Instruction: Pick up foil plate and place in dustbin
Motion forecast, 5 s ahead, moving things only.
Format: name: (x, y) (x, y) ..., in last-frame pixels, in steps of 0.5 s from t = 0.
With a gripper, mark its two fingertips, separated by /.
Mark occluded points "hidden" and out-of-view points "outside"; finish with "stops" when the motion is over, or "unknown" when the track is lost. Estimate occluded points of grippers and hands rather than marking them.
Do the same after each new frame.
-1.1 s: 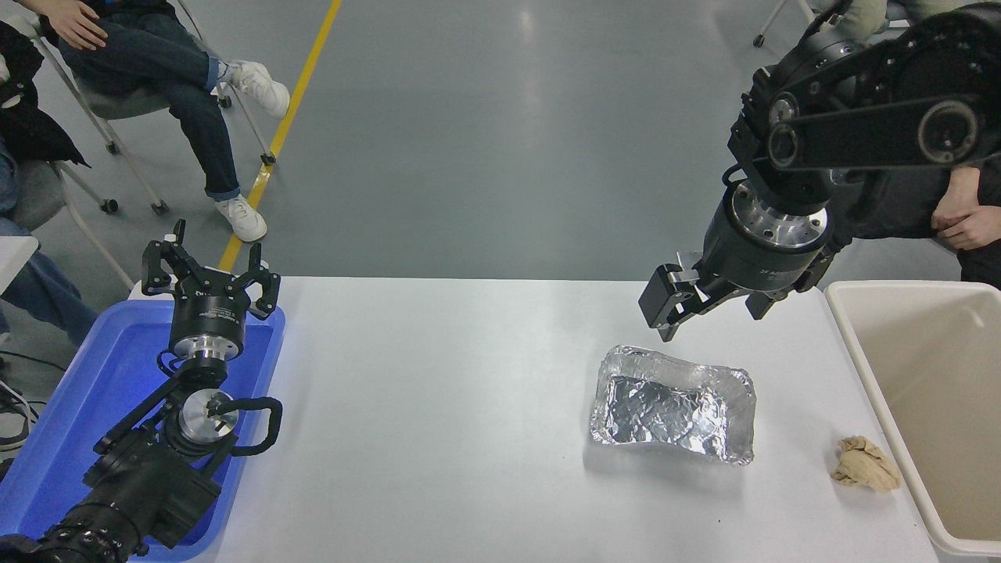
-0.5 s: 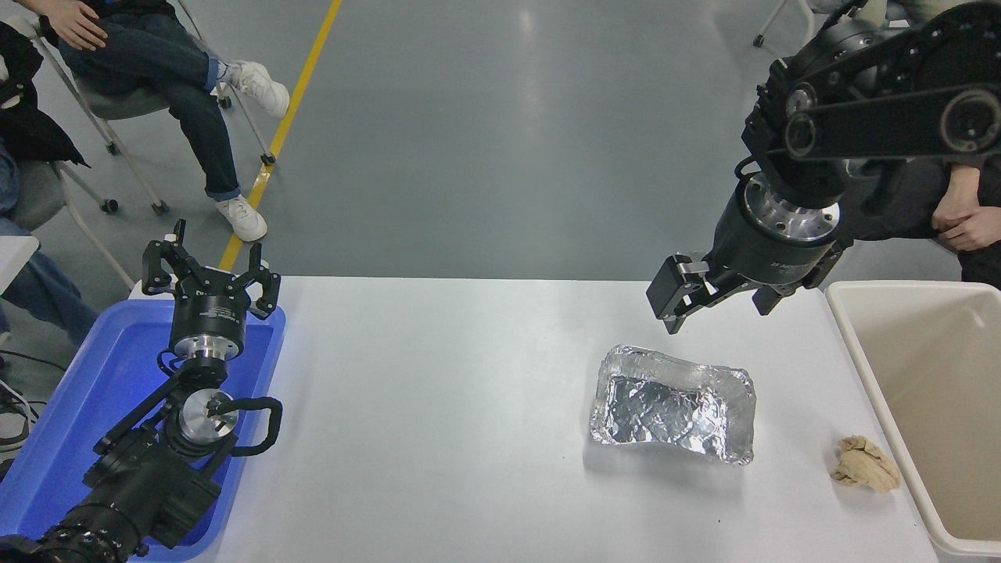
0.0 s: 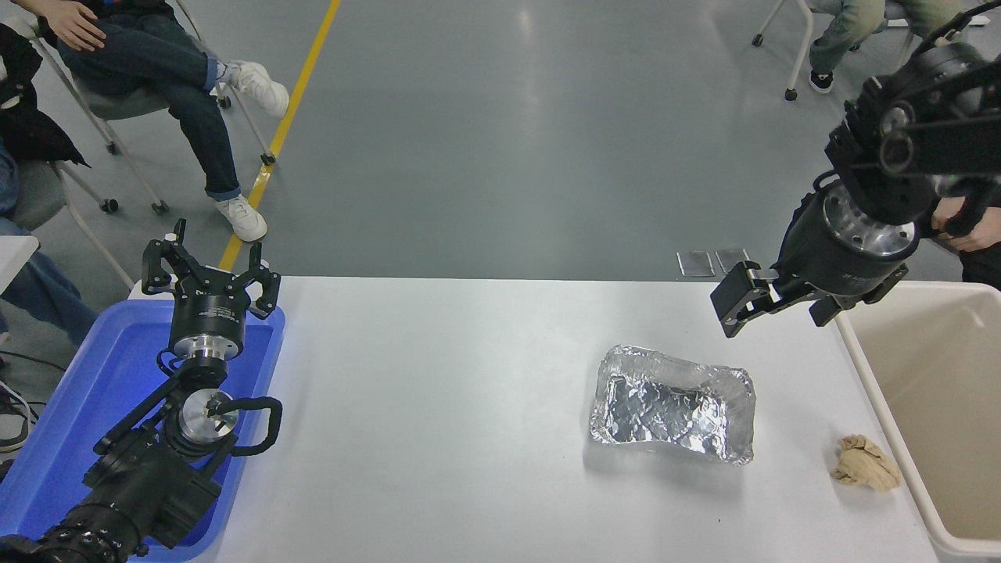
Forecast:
foil plate: (673, 405) (673, 405) (673, 405) (673, 405) (681, 409) (700, 409) (738, 380) (803, 329) (840, 306) (926, 299) (999, 327)
robot's right gripper: (736, 326)/(819, 315) (732, 361)/(804, 356) (746, 407)/(811, 405) (749, 418)/(811, 424) (760, 427)/(770, 428) (750, 426)/(750, 426) (809, 366)/(809, 366) (891, 296)/(891, 296) (924, 270)/(924, 270) outside outside

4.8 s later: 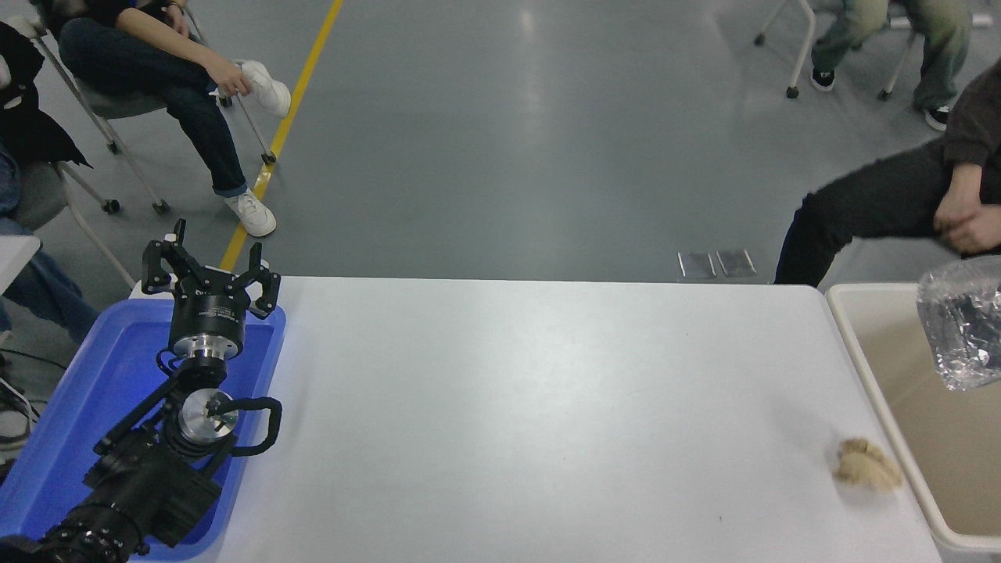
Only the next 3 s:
foil plate: (999, 306) (999, 354) (957, 392) (954, 461) hidden hidden hidden
robot's right gripper: outside outside outside (987, 349)/outside (873, 337)/(948, 347) (735, 344)/(804, 346) (654, 332)/(729, 316)

